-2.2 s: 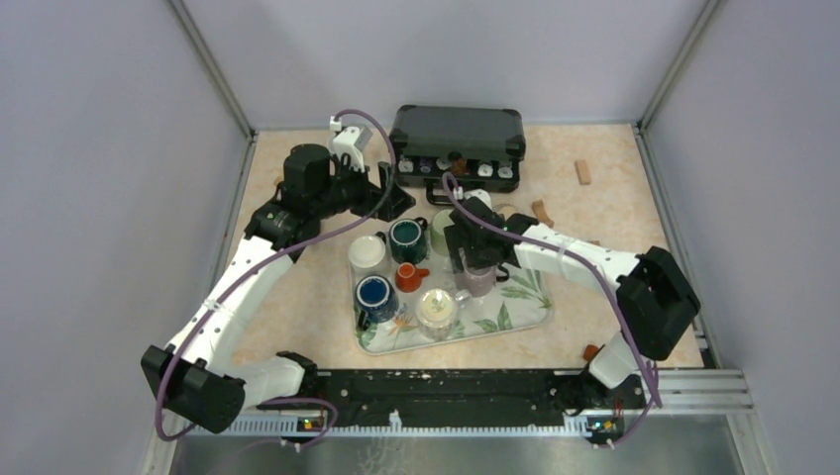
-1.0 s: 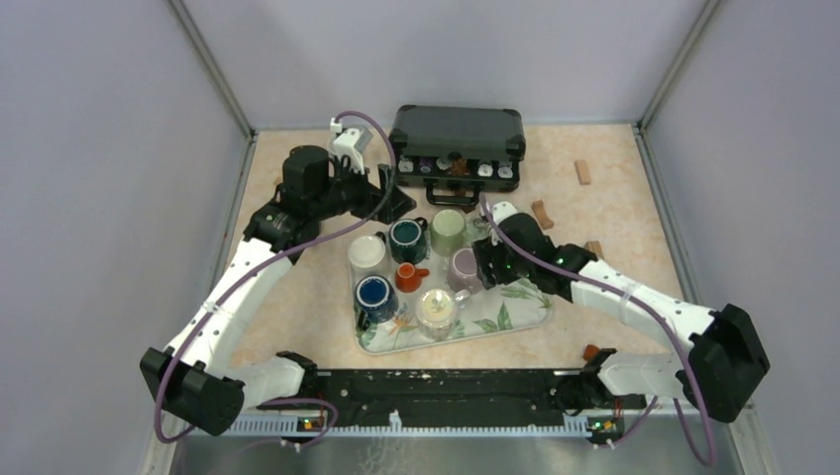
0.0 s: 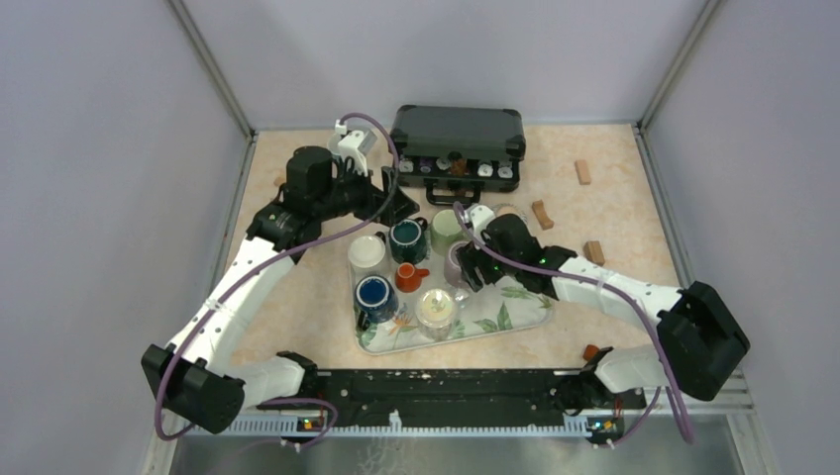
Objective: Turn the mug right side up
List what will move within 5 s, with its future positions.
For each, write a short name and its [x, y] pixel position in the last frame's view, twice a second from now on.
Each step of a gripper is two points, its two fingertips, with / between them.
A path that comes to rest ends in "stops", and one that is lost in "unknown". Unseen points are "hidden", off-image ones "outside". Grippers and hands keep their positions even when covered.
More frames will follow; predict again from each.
mauve mug: [458, 264] [457, 265] [456, 266] [463, 268] [473, 271] [474, 272] [474, 272] [475, 272] [479, 268] [484, 264] [486, 242]
robot's left gripper: [390, 197]/[418, 206] [390, 198]/[418, 207] [390, 198]/[418, 207] [390, 198]/[418, 206] [390, 201]/[418, 208] [389, 203]/[418, 209] [389, 206]/[417, 212] [390, 210]/[418, 215] [390, 210]/[419, 214] [397, 219]/[423, 221] [401, 214]/[426, 214]
robot's right gripper: [463, 275]/[483, 259] [470, 284]/[477, 279] [467, 282]/[478, 276] [472, 281]/[476, 278] [482, 289]/[491, 286] [481, 289]/[491, 285] [484, 290]/[492, 287] [485, 291]/[494, 287] [484, 285]/[488, 284] [491, 286]/[493, 286] [497, 267]/[499, 266]

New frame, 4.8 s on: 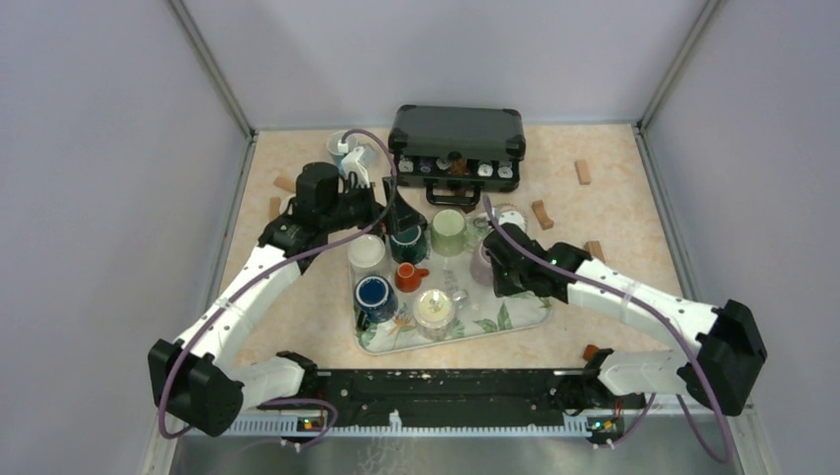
mauve mug: [487, 262] [474, 223] [448, 188] [421, 153] [406, 137] [406, 142] [406, 147] [403, 144] [390, 141] [372, 155] [370, 178]
robot's left gripper: [398, 216]/[424, 218] [406, 210]/[428, 209] [403, 200]/[418, 195] [400, 190]/[404, 180] [405, 181]/[404, 175] [412, 183]/[412, 180] [413, 187]/[413, 185] [411, 185]/[412, 183] [395, 176]/[398, 174] [363, 183]/[368, 182] [357, 199]/[362, 198]
robot's right gripper: [498, 283]/[500, 282] [473, 230]/[476, 230] [441, 192]/[443, 192] [413, 164]/[414, 164] [406, 164]/[406, 165] [406, 170]/[407, 171] [408, 176]/[409, 177] [409, 176]/[416, 179] [423, 179]/[441, 179] [449, 197]/[477, 193] [454, 208]/[484, 202]

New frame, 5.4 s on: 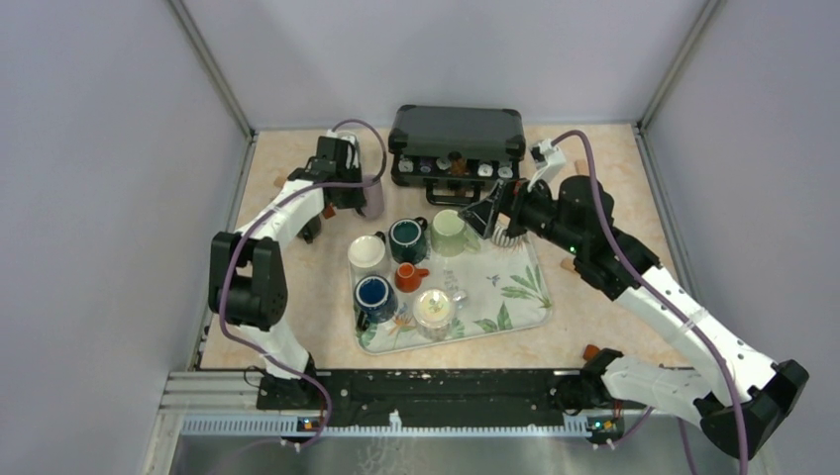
robot's left gripper: [359, 204]/[364, 203] [358, 199]/[363, 198] [359, 196]/[364, 195] [356, 205]/[370, 204] [348, 202]/[379, 198] [343, 188]/[377, 184] [354, 207]/[385, 206] stops
robot's right gripper: [461, 210]/[491, 203] [463, 212]/[494, 204] [463, 215]/[494, 207] [464, 219]/[494, 210] [465, 224]/[496, 214] [444, 246]/[476, 232] [447, 243]/[478, 227] [445, 250]/[472, 232] [440, 253]/[459, 239] [448, 246]/[460, 239] [452, 250]/[461, 244]

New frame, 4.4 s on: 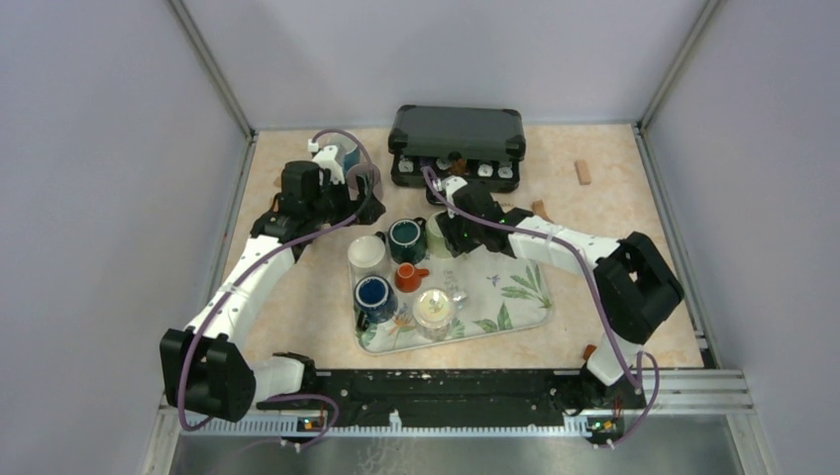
light green mug: [444, 235] [444, 235] [443, 234] [445, 228] [448, 218] [441, 194] [424, 164] [409, 148] [402, 141] stops
robot's left gripper: [352, 209]/[383, 208] [352, 209]/[383, 208] [352, 209]/[383, 208] [357, 208]/[387, 206] [368, 204]/[395, 199] [389, 197]/[407, 191] [400, 203]/[407, 196] [405, 195]/[405, 188] [414, 193]/[413, 189] stops
robot's right gripper: [447, 246]/[460, 238] [452, 250]/[460, 244] [455, 247]/[458, 245] [458, 247]/[461, 245] [461, 234]/[465, 233] [449, 217]/[453, 216] [423, 182]/[426, 183] [406, 165]/[408, 165] [402, 168]/[404, 169] stops

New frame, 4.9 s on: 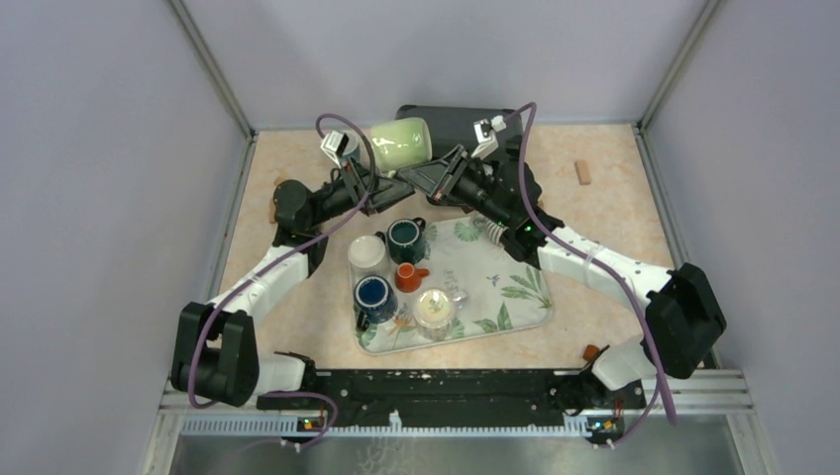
light green mug: [400, 144] [406, 150] [397, 147] [342, 151] [297, 187] [273, 217] hidden hidden hidden hidden hidden
robot's left gripper: [413, 188]/[412, 185] [414, 191]/[414, 189] [406, 185]/[408, 183] [353, 182]/[357, 181] [311, 225]/[317, 223] [281, 252]/[286, 250] [273, 262]/[278, 259] [277, 267]/[281, 265] [279, 267]/[283, 264] [267, 272]/[296, 251] [262, 263]/[293, 240]
robot's right gripper: [400, 172]/[401, 172] [400, 177]/[405, 178] [410, 178]/[433, 177] [432, 200]/[462, 195] [437, 215]/[468, 207] [436, 227]/[466, 216] [436, 243]/[464, 227] stops

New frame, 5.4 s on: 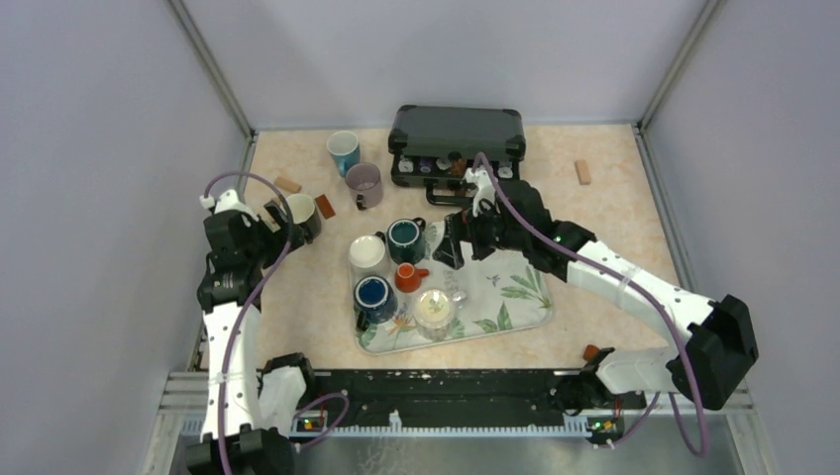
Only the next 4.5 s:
glossy cream mug: [434, 314] [434, 314] [435, 312] [440, 304] [446, 286] [444, 269] [444, 260] stops
robot's left gripper: [268, 249]/[300, 230] [316, 230]/[348, 223] [325, 220]/[358, 216] [327, 214]/[359, 209] [329, 212]/[362, 208] [334, 213]/[366, 210] [341, 226]/[372, 223] [351, 231]/[380, 229] [364, 231]/[391, 230] [365, 221]/[392, 222]
robot's right gripper: [434, 255]/[461, 238] [428, 270]/[456, 250] [420, 317]/[442, 285] [428, 323]/[448, 288] [432, 282]/[467, 262] [420, 243]/[458, 234] [413, 231]/[451, 223] [423, 231]/[460, 223] [444, 232]/[476, 220] [423, 237]/[449, 222]

